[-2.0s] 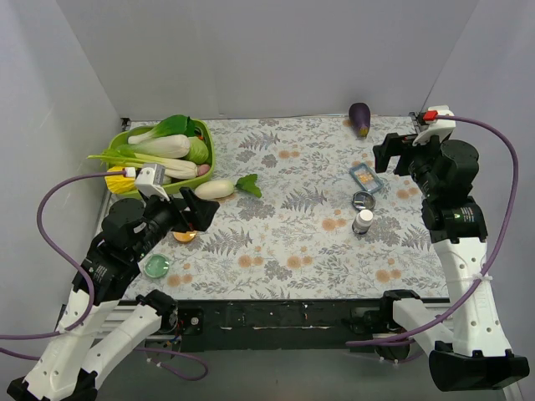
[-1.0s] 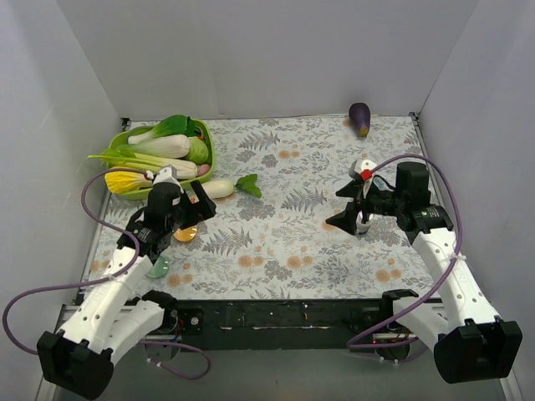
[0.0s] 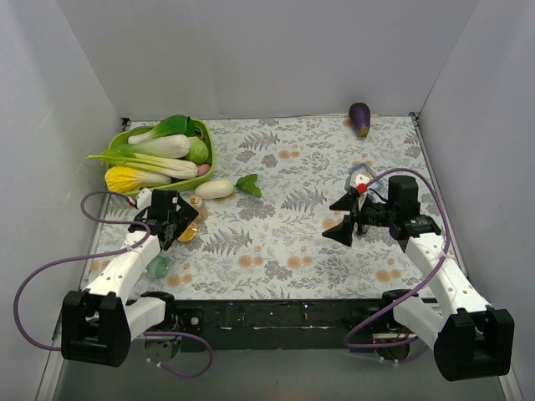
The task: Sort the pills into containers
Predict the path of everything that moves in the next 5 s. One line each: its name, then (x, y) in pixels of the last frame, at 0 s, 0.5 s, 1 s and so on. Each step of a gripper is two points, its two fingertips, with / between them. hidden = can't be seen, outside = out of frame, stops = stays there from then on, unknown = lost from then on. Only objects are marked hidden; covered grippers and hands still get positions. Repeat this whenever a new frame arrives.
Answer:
round orange pill case with clear lid: (185, 232) (186, 232) (186, 232) (242, 255) (287, 247) (283, 246) (281, 248) (281, 248) (283, 247) (284, 245) (287, 242)
robot's left gripper: (173, 238)/(192, 215) (176, 244)/(196, 223) (178, 238)/(194, 223) (234, 260)/(253, 248) (274, 249)/(302, 241) (262, 248)/(289, 259) (276, 220)/(290, 244) (282, 233)/(291, 256) (278, 236)/(285, 262) (280, 235)/(287, 255) (281, 240)/(298, 251)
robot's right gripper: (322, 232)/(329, 207) (322, 232)/(329, 207) (322, 234)/(329, 209) (322, 234)/(329, 208) (323, 234)/(329, 208) (323, 236)/(329, 209) (324, 238)/(329, 211) (323, 240)/(328, 213) stops

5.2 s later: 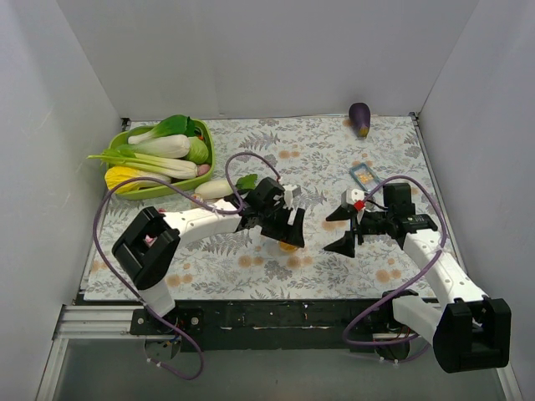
round orange pill case with clear lid: (288, 241) (293, 230) (296, 211) (295, 206) (295, 204) (295, 203) (294, 202) (282, 213) (273, 225) (269, 232) (271, 234)
robot's left gripper: (284, 240)/(303, 245) (292, 232)/(306, 223) (296, 212)/(304, 199) (294, 207)/(300, 195) (295, 206)/(301, 195) (296, 204)/(301, 194) (295, 206)/(300, 195) (281, 215)/(289, 201) (264, 232)/(280, 220) (261, 234)/(281, 225) (256, 233)/(282, 228)
robot's right gripper: (323, 246)/(326, 219) (319, 244)/(318, 213) (303, 221)/(304, 194) (294, 217)/(296, 194) (293, 220)/(293, 195) (291, 219)/(290, 194) (290, 217)/(289, 196) (292, 221)/(294, 198) (302, 227)/(307, 205) stops

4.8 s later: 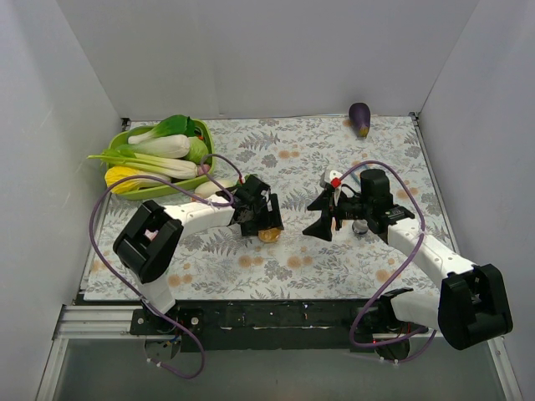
round orange pill case with clear lid: (269, 234) (273, 235) (273, 235) (273, 235) (273, 235) (273, 230) (275, 205) (276, 213) (272, 210) (269, 214) (269, 217)
robot's left gripper: (259, 234)/(281, 228) (252, 231)/(279, 227) (222, 209)/(246, 206) (209, 227)/(233, 221) (204, 230)/(228, 223) (213, 235)/(234, 230) (233, 224)/(242, 228) (262, 221)/(257, 221) (272, 217)/(259, 224) (280, 215)/(267, 221) (278, 215)/(268, 219)
robot's right gripper: (302, 231)/(307, 208) (304, 235)/(308, 212) (279, 240)/(281, 215) (269, 242)/(269, 218) (271, 248)/(271, 224) (272, 246)/(272, 227) (275, 221)/(268, 192) (274, 230)/(266, 196) (271, 228)/(263, 194) (268, 231)/(260, 197) (267, 233)/(259, 198)

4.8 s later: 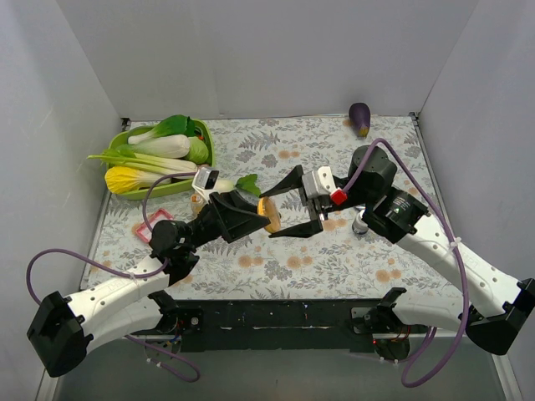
round orange pill case with clear lid: (269, 215) (268, 220) (267, 226) (268, 222) (267, 215) (268, 206) (271, 199) (271, 200) (281, 212) (289, 224) (294, 231)
robot's left gripper: (279, 215)/(270, 218) (278, 220)/(267, 225) (277, 224)/(266, 229) (273, 221)/(262, 228) (273, 221)/(262, 226) (272, 208)/(266, 209) (272, 203)/(273, 201) (269, 203)/(273, 202) (239, 213)/(249, 209) (273, 224)/(277, 222) (285, 232)/(288, 230)
robot's right gripper: (267, 232)/(259, 198) (268, 238)/(259, 203) (269, 242)/(260, 208) (276, 236)/(270, 200) (277, 236)/(272, 199) (275, 220)/(279, 189) (273, 196)/(281, 185) (278, 188)/(278, 188) (287, 189)/(287, 189) (297, 213)/(297, 213) (300, 216)/(300, 216)

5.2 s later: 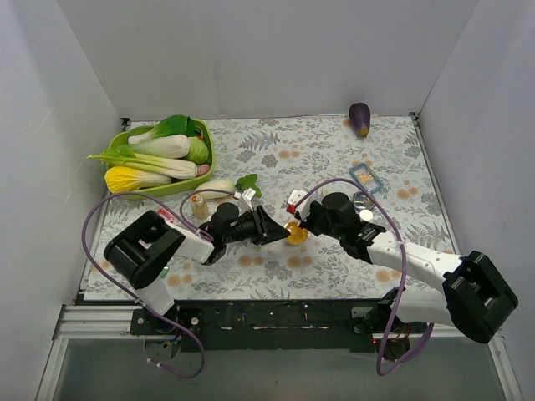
clear bottle of yellow pills: (199, 206) (199, 206) (199, 206) hidden (199, 206) (199, 206) (199, 208) (201, 209) (228, 221) (256, 237) (268, 241)
robot's left gripper: (287, 235)/(290, 233) (288, 237)/(291, 234) (282, 227)/(290, 223) (227, 209)/(246, 206) (197, 226)/(226, 218) (179, 216)/(206, 204) (189, 198)/(208, 192) (191, 201)/(207, 196) (198, 203)/(210, 200) (248, 225)/(259, 228) (257, 230)/(281, 236)
robot's right gripper: (299, 215)/(299, 215) (299, 215)/(299, 215) (302, 218)/(303, 217) (293, 212)/(302, 198) (292, 197)/(295, 170) (306, 255)/(303, 230) stops

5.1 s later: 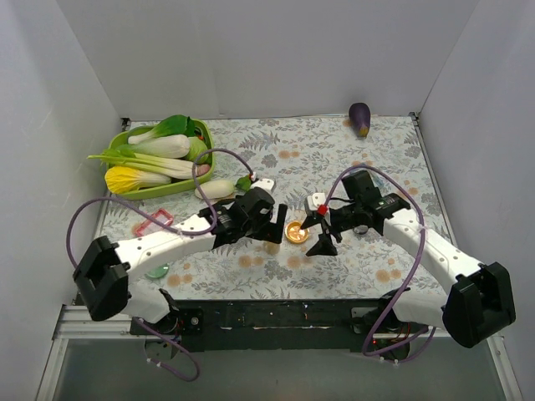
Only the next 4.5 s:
clear bottle of yellow pills: (271, 242) (271, 241) (271, 241) (272, 238) (273, 231) (274, 234) (273, 235) (273, 239) (276, 244) (275, 246)
robot's left gripper: (252, 226)/(281, 233) (224, 238)/(249, 239) (222, 248)/(246, 245) (233, 251)/(255, 254) (254, 231)/(273, 253) (267, 224)/(282, 246) (275, 232)/(283, 245) (275, 236)/(281, 251) (280, 242)/(284, 257) (278, 246)/(283, 261)
robot's right gripper: (305, 254)/(300, 229) (275, 248)/(273, 225) (269, 246)/(271, 225) (269, 237)/(271, 228) (277, 223)/(278, 214) (282, 225)/(282, 219) (283, 223)/(282, 218) (291, 234)/(287, 225) (296, 235)/(291, 222) (291, 233)/(288, 205)

